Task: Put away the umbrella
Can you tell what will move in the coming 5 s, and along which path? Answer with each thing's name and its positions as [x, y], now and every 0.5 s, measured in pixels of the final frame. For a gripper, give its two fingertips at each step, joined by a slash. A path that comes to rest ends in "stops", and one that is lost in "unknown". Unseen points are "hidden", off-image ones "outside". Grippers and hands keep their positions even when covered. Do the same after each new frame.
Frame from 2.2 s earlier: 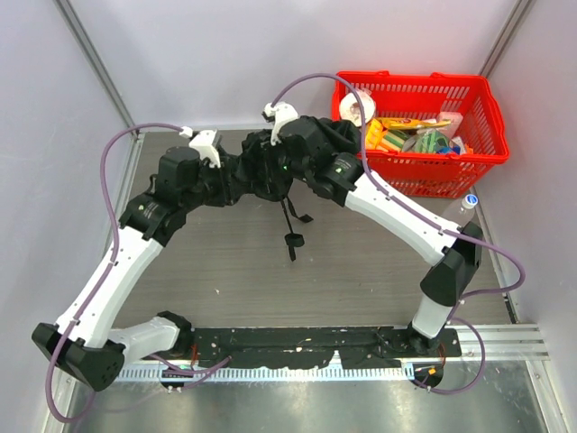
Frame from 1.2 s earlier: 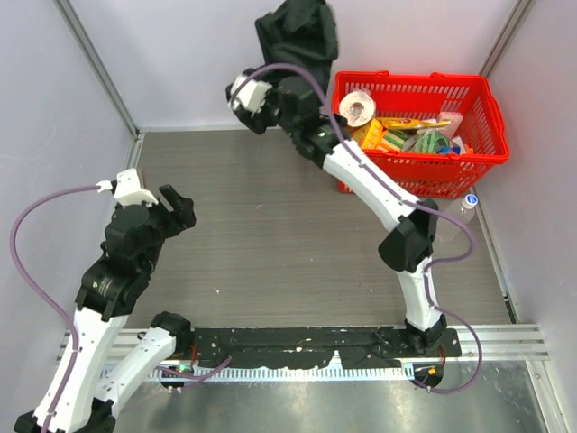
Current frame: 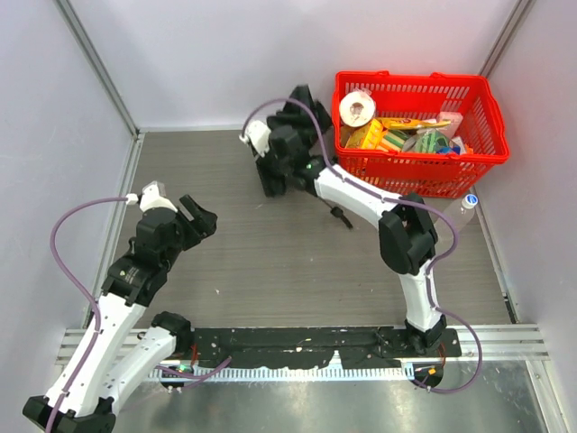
black folding umbrella: [298, 135] [279, 142] [277, 193] [278, 209] [277, 216] [278, 218] [277, 218] [277, 218] [275, 219] stops
robot's left gripper: [193, 226]/[214, 214] [187, 231]/[209, 218] [198, 252]/[218, 233] [232, 262]/[241, 238] [241, 260]/[244, 233] [255, 252]/[260, 227] [255, 241]/[260, 220] [258, 231]/[260, 223] [257, 234]/[258, 226] stops
robot's right gripper: [270, 160]/[274, 155] [252, 130]/[255, 124] [270, 227]/[270, 222] [269, 246]/[270, 241] [266, 248]/[267, 245] [263, 249]/[264, 246] [263, 248]/[263, 246] [264, 248]/[265, 247] [265, 239]/[289, 235] [258, 242]/[276, 243] [268, 247]/[269, 247]

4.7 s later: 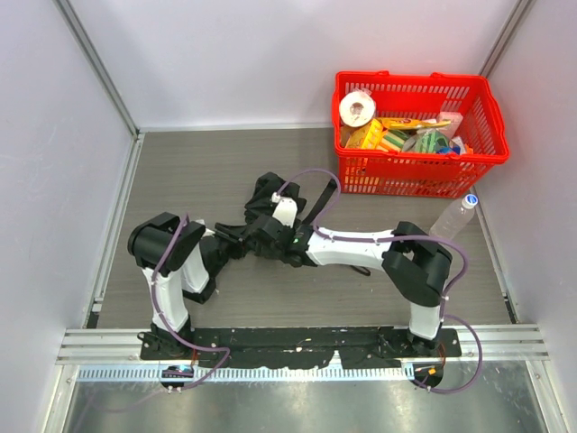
black folding umbrella: [272, 219] [271, 221] [272, 223] [274, 222] [276, 220] [277, 221] [272, 228] stops
robot's left gripper: [253, 233]/[255, 225] [255, 234]/[257, 226] [256, 235]/[258, 227] [258, 236]/[259, 228] [260, 237]/[263, 227] [258, 235]/[262, 227] [243, 241]/[252, 218] [232, 235]/[240, 212] [236, 253]/[245, 229] [234, 241]/[239, 219] [239, 234]/[245, 210]
robot's right gripper: [260, 247]/[273, 248] [283, 257]/[283, 257] [294, 235]/[311, 234] [255, 250]/[267, 229] [265, 250]/[272, 230] [271, 241]/[275, 231] [259, 240]/[263, 231] stops

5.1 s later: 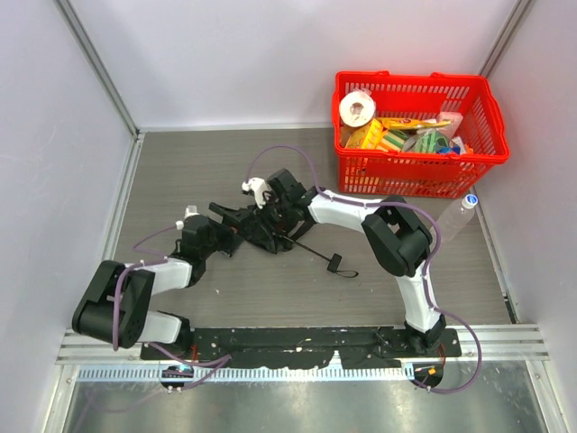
black folding umbrella: [271, 228] [271, 227] [270, 231] [266, 234] [264, 238] stops
robot's left gripper: [243, 236]/[250, 213] [247, 230]/[253, 214] [249, 226]/[251, 222] [241, 234]/[243, 229] [239, 238]/[241, 233] [239, 236]/[240, 231] [239, 236]/[240, 231] [239, 239]/[240, 235] [238, 241]/[239, 237] [239, 230]/[239, 226] [244, 240]/[245, 236]
robot's right gripper: [257, 239]/[262, 231] [257, 240]/[261, 232] [255, 244]/[264, 233] [302, 223]/[326, 227] [297, 237]/[314, 251] [292, 251]/[297, 256] [310, 230]/[327, 237] [307, 224]/[325, 230] [307, 226]/[307, 226] [292, 216]/[292, 217] [278, 200]/[278, 200]

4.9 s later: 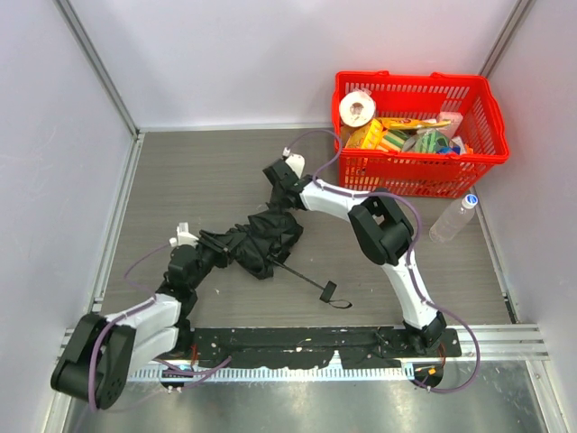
robot's left gripper: [244, 238]/[244, 234] [249, 245]/[250, 240] [247, 246]/[249, 241] [245, 247]/[246, 241] [243, 247]/[245, 242] [241, 248]/[243, 242] [239, 245]/[241, 239] [230, 246]/[242, 223] [229, 255]/[240, 231] [237, 252]/[247, 227] [239, 244]/[249, 221]
robot's right gripper: [278, 201]/[279, 201] [280, 184]/[280, 184] [283, 189]/[284, 189] [280, 197]/[303, 186] [242, 263]/[252, 238] [252, 262]/[261, 241] [251, 257]/[256, 246] [253, 250]/[259, 242] [253, 248]/[259, 241] [253, 247]/[259, 241] [255, 244]/[261, 237]

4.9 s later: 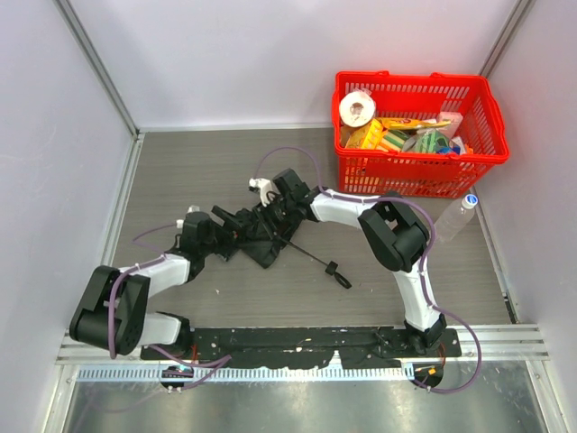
robot's left gripper: [241, 242]/[251, 221] [238, 238]/[247, 214] [247, 228]/[249, 224] [245, 238]/[249, 230] [241, 243]/[246, 235] [236, 243]/[245, 230] [232, 242]/[248, 220] [240, 243]/[254, 222] [251, 228]/[252, 225] [256, 228]/[257, 227] [257, 228]/[257, 227]
robot's right gripper: [256, 243]/[262, 237] [253, 247]/[259, 240] [253, 248]/[259, 241] [262, 247]/[277, 226] [251, 262]/[263, 240] [254, 250]/[259, 242] [253, 246]/[257, 241] [255, 247]/[258, 244] [257, 244]/[261, 241] [260, 245]/[274, 234] [249, 248]/[264, 226]

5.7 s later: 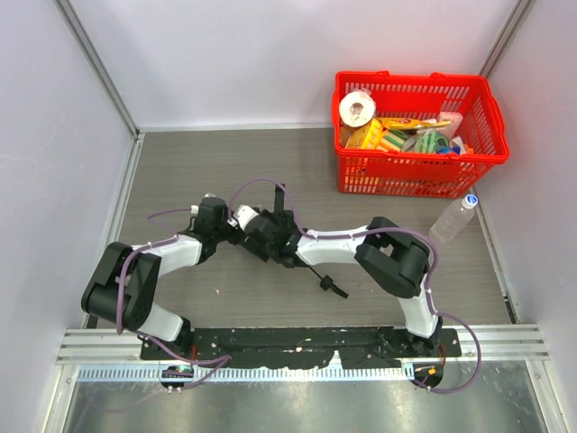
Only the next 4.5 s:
black folding umbrella: [270, 232] [270, 227] [269, 226] [270, 227] [270, 225] [270, 226] [267, 227] [265, 226] [262, 227] [259, 228]
robot's left gripper: [257, 228]/[258, 227] [244, 238]/[257, 217] [244, 239]/[259, 218] [250, 233]/[262, 218] [259, 223]/[260, 221] [261, 222]/[262, 220] [256, 226]/[259, 221] [243, 246]/[257, 224] [239, 241]/[254, 217] [230, 240]/[244, 216]
robot's right gripper: [264, 243]/[277, 227] [266, 234]/[272, 227] [261, 240]/[265, 236] [261, 238]/[265, 236] [262, 237]/[270, 233] [261, 242]/[280, 229] [267, 240]/[277, 233] [262, 241]/[268, 236] [261, 242]/[264, 239] [261, 243]/[265, 240]

